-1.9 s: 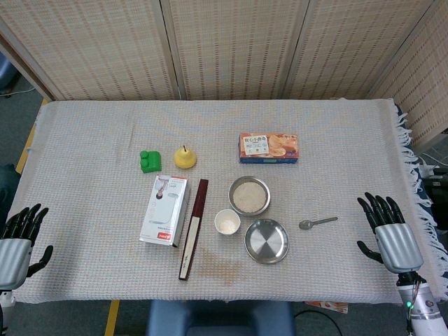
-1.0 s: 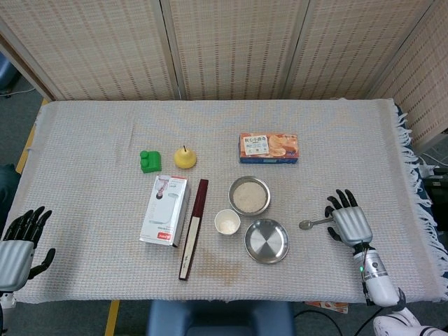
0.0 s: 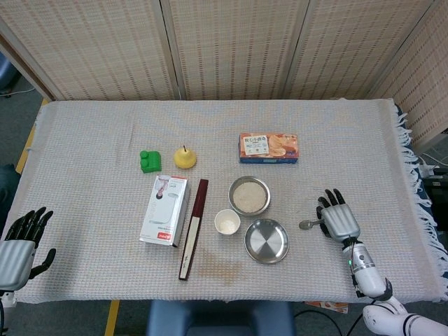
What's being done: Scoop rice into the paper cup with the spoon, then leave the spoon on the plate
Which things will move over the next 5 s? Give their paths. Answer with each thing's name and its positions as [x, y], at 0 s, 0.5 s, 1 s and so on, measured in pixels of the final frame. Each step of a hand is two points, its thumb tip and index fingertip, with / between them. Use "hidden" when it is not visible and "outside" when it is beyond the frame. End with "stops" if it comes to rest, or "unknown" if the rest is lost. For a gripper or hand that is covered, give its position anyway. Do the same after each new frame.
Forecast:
small metal spoon: [317, 222] [318, 223] [317, 223] [315, 223] [314, 222] [312, 208] [290, 188] [274, 178] [267, 182] [263, 191] [260, 195]
right hand: [321, 223]/[320, 219] [320, 225]/[319, 220] [319, 225]/[318, 220] [317, 225]/[316, 221] [317, 224]/[316, 220] [315, 210]/[313, 206] [291, 190]/[288, 186] [273, 183]/[269, 179] [266, 186]/[262, 182] [261, 194]/[257, 190] [262, 197]/[258, 191]

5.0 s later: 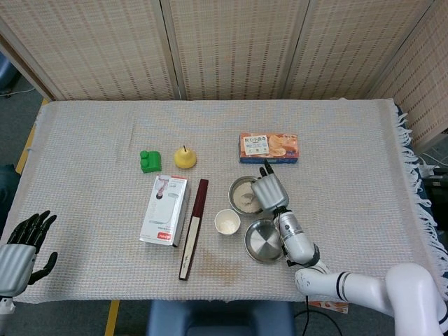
small metal spoon: [260, 195] [266, 193] [261, 192] [248, 202] [239, 209] [237, 208] [229, 209] [230, 211] [247, 208] [271, 237] [269, 241]
right hand: [262, 197]/[258, 191] [270, 195]/[267, 190] [265, 193]/[262, 189] [251, 204]/[248, 199] [242, 211]/[238, 206] [237, 212]/[232, 206] [231, 211]/[228, 205] [233, 212]/[230, 205] [246, 212]/[242, 206] [275, 239]/[272, 233] [271, 242]/[265, 237]

